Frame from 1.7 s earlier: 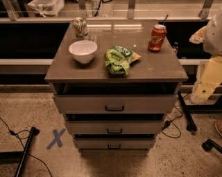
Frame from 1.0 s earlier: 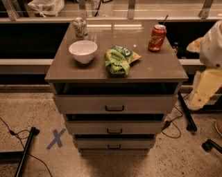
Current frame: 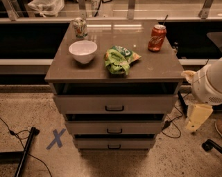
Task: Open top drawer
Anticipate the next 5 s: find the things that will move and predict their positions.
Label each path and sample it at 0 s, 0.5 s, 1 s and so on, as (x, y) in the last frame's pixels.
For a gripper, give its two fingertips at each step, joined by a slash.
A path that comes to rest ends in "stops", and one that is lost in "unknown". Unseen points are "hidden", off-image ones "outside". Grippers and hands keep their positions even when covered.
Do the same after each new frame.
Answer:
robot gripper with yellow fingers: (182, 74)/(188, 130) (173, 82)/(177, 135) (164, 88)/(167, 137) (154, 92)/(159, 138) (145, 97)/(150, 139) (150, 93)/(154, 134) (156, 87)/(159, 130) (157, 84)/(161, 127) (156, 86)/(160, 128) (154, 90)/(159, 127) (153, 93)/(158, 126)

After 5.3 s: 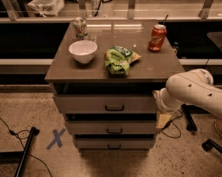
grey top drawer: (116, 99) (116, 99) (116, 99) (116, 99) (116, 102) (116, 109) (116, 116) stops
robot gripper with yellow fingers: (153, 92)/(158, 128) (151, 92)/(156, 126) (149, 92)/(153, 124) (150, 94)/(154, 126) (152, 99)/(157, 132) (154, 110)/(164, 145) (158, 119)/(176, 162) (156, 110)/(167, 148) (154, 101)/(158, 134) (144, 111)/(146, 124) (138, 118)/(140, 121)

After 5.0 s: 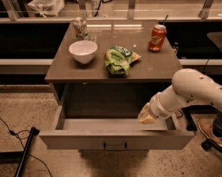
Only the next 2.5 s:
robot gripper with yellow fingers: (138, 118)/(140, 121) (135, 122)/(136, 126) (130, 128)/(131, 132) (129, 125)/(130, 129) (134, 117)/(136, 121) (140, 111)/(141, 115)

